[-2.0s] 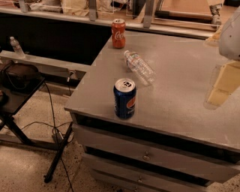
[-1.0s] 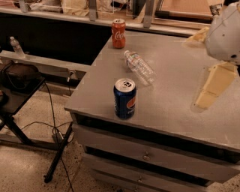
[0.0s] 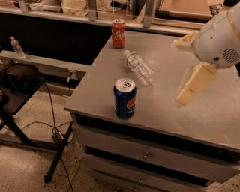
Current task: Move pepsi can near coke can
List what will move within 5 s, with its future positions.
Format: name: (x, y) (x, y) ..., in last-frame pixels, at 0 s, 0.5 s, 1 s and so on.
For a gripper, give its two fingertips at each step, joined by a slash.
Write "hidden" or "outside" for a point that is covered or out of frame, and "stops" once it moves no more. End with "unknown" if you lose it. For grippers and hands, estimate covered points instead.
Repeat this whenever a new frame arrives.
robot gripper: (177, 105)/(172, 45) (156, 100)/(161, 50) (148, 98)/(157, 51) (145, 99)/(154, 51) (142, 103)/(150, 54) (138, 106)/(146, 57) (130, 107)/(139, 60) (127, 109)/(135, 63) (124, 110)/(132, 63) (124, 111)/(133, 62) (126, 112)/(132, 64)

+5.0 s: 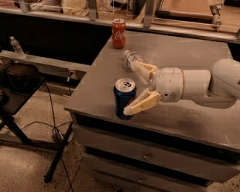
blue pepsi can: (125, 99) (125, 99) (125, 99) (125, 99) (125, 99) (125, 99) (125, 99) (125, 98) (125, 96) (125, 94) (126, 92)
robot gripper: (126, 112)/(132, 64) (130, 112)/(133, 66) (134, 112)/(134, 68) (134, 113)/(132, 68) (135, 114)/(130, 68) (130, 113)/(126, 69) (126, 112)/(122, 71) (121, 105)/(119, 77) (120, 100)/(118, 78) (120, 98)/(118, 77) (121, 95)/(120, 75)

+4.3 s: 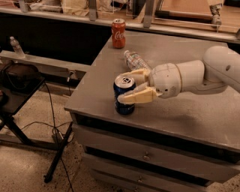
blue pepsi can: (125, 95) (126, 92) (127, 90) (128, 82) (130, 63) (133, 43) (131, 28) (131, 23) (128, 20) (129, 16) (129, 12)
robot gripper: (120, 99)/(118, 78) (121, 96)/(119, 76) (122, 94)/(121, 74) (123, 85)/(123, 66) (124, 64)/(125, 46) (125, 43)/(127, 25) (122, 26)/(125, 10) (121, 20)/(125, 5) (118, 16)/(123, 3) (119, 12)/(124, 1) (121, 7)/(125, 0)

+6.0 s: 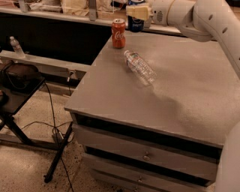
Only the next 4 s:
blue pepsi can: (136, 14) (136, 20) (134, 26) (134, 30) (134, 33) (134, 36) (137, 38) stops
robot gripper: (127, 10)/(131, 1) (127, 16)/(131, 7) (126, 23)/(130, 13) (126, 27)/(130, 18) (127, 30)/(130, 21) (126, 31)/(130, 24) (121, 37)/(144, 23) (126, 35)/(151, 19) (134, 32)/(162, 14)

